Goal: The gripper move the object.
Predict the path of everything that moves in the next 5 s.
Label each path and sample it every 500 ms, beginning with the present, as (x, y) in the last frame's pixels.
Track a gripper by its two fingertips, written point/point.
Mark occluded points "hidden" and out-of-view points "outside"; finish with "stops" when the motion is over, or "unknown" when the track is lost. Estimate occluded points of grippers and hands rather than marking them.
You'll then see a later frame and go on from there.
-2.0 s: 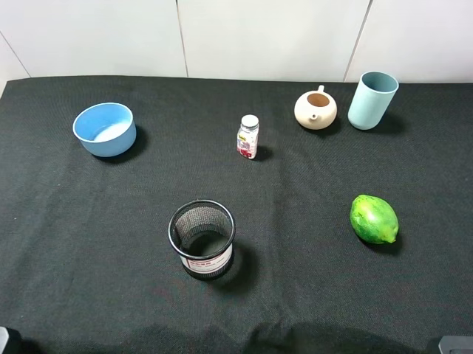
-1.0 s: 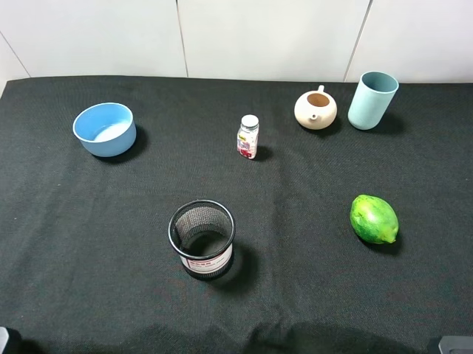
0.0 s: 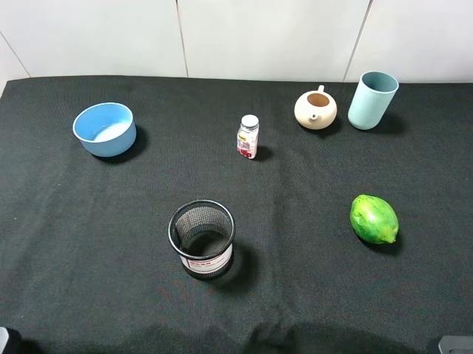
black robot gripper: outside (465, 102)/(472, 74) (406, 80)/(452, 53) (348, 78)/(396, 48) (299, 83)/(344, 48) (270, 93)/(313, 60) (250, 101)/(290, 72) (236, 117)/(274, 92) (231, 134)/(267, 108) (231, 146)/(264, 121) (232, 152)/(263, 128)

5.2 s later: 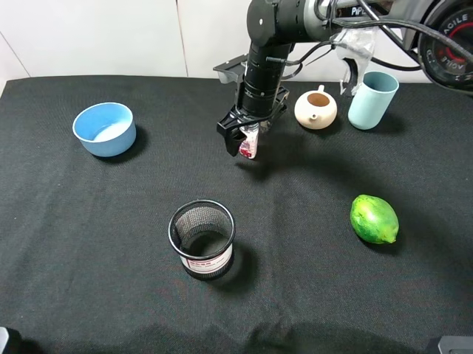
small white-capped candy bottle: (248, 137) (248, 138) (248, 133) (249, 126) (252, 110) (258, 84) (281, 74) (321, 87) (360, 110) (382, 137) (393, 159)
black robot gripper: (233, 153)/(263, 130) (242, 150)/(257, 135) (242, 145)/(258, 131) (243, 138)/(259, 125) (245, 121)/(262, 109) (250, 95)/(269, 83) (271, 86)/(292, 74) (310, 98)/(332, 86) (346, 119)/(369, 107) (367, 144)/(389, 132) (378, 165)/(400, 153)

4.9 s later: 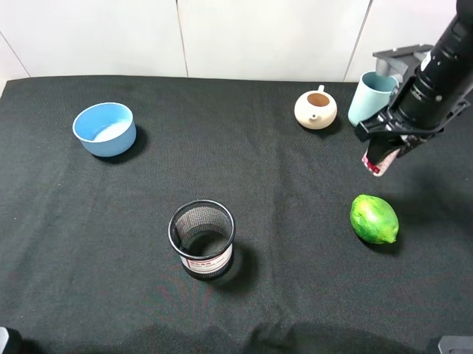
small white-capped candy bottle: (387, 155) (406, 169) (412, 172) (410, 177) (406, 183) (405, 184) (401, 187) (394, 174) (392, 171) stops
black robot gripper: (372, 161)/(395, 150) (392, 175)/(413, 163) (397, 178)/(418, 166) (395, 183)/(416, 171) (392, 189)/(412, 177) (391, 189)/(412, 177) (389, 188)/(415, 179) (384, 188)/(419, 182) (386, 186)/(423, 180) (389, 182)/(427, 176) (402, 175)/(443, 169)

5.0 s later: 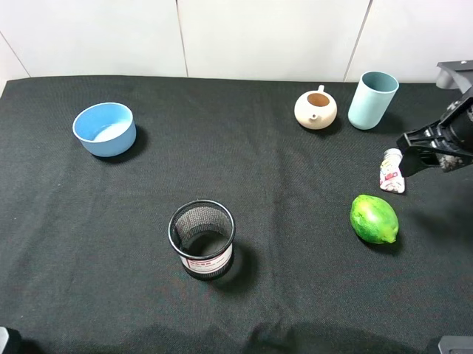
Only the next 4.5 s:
black robot gripper: (404, 174)/(444, 168) (421, 173)/(467, 167) (450, 179)/(472, 174) (466, 184)/(472, 179) outside outside outside outside outside outside

